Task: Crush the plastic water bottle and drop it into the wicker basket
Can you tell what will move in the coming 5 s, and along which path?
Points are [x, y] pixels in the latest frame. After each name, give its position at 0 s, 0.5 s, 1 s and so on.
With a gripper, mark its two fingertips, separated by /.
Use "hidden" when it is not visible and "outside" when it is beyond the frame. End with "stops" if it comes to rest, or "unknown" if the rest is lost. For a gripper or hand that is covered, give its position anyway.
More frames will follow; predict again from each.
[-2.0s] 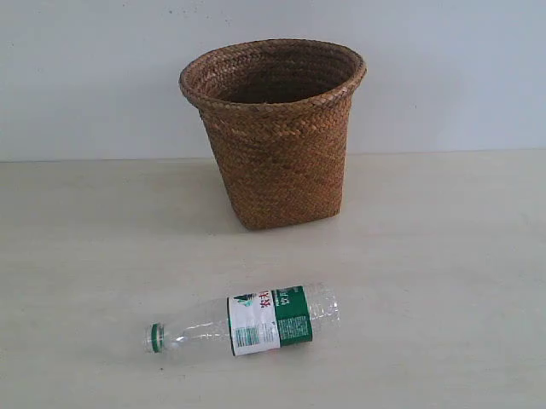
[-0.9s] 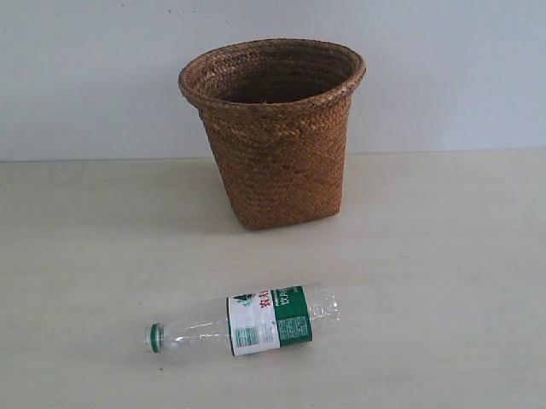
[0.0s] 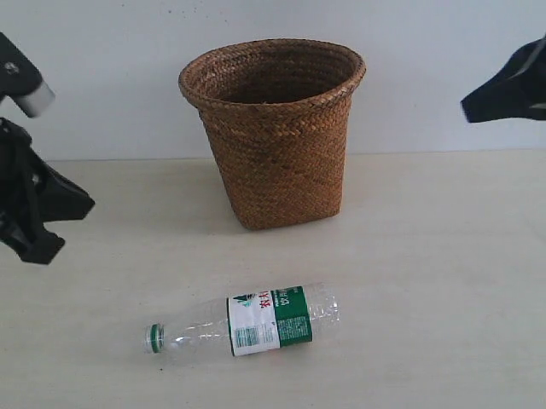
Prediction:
clear plastic water bottle with green label: [247, 323] [247, 323] [247, 323] [250, 322] [262, 316] stops
robot's left gripper: [85, 205]/[87, 208] [127, 267]/[129, 292] [171, 285]/[165, 343] [176, 299]/[172, 353] [181, 319]/[178, 347] stops
robot's right gripper: [463, 114]/[464, 113] [349, 198]/[349, 197] [318, 244]/[318, 243] [317, 254]/[317, 254] [315, 253]/[316, 253] [269, 263]/[269, 263] [242, 294]/[242, 293] [226, 293]/[227, 293] [227, 306]/[228, 306] [234, 315]/[234, 315] [241, 321]/[242, 321]

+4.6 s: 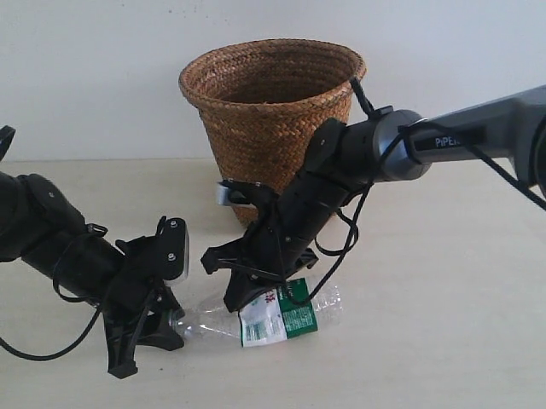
clear plastic water bottle with green label: [259, 314] [260, 314] [260, 313] [262, 312] [262, 315] [261, 317] [262, 311] [265, 277] [277, 146] [255, 37] [269, 133]
robot's left gripper: [181, 320]/[179, 347] [181, 320]/[179, 347] [181, 320]/[180, 347] [182, 320]/[181, 347] [182, 320]/[181, 347] [182, 320]/[181, 347] [182, 320]/[182, 347] [181, 287]/[179, 316] [192, 156]/[195, 183] [206, 8]/[256, 44] [187, 82]/[189, 85]
robot's right gripper: [236, 316]/[237, 316] [242, 324]/[242, 324] [246, 318]/[246, 318] [253, 252]/[254, 251] [283, 309]/[284, 309] [284, 330]/[285, 330] [294, 273]/[294, 273] [415, 218]/[415, 218] [475, 247]/[476, 247] [458, 236]/[458, 236] [458, 230]/[459, 230]

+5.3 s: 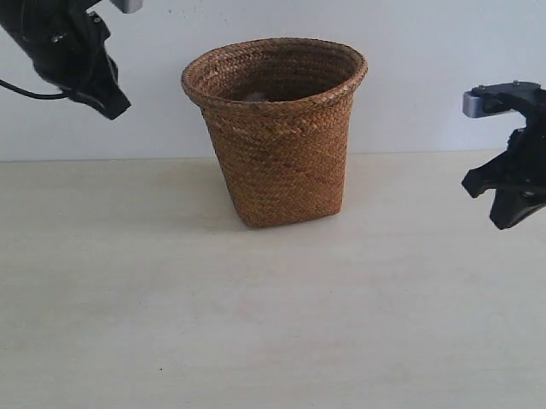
robot's left gripper: [114, 111]/[117, 114] [40, 156]/[44, 158] outside/[3, 164] outside outside outside outside outside outside outside outside
robot's right gripper: [497, 226]/[498, 226] outside outside outside stops

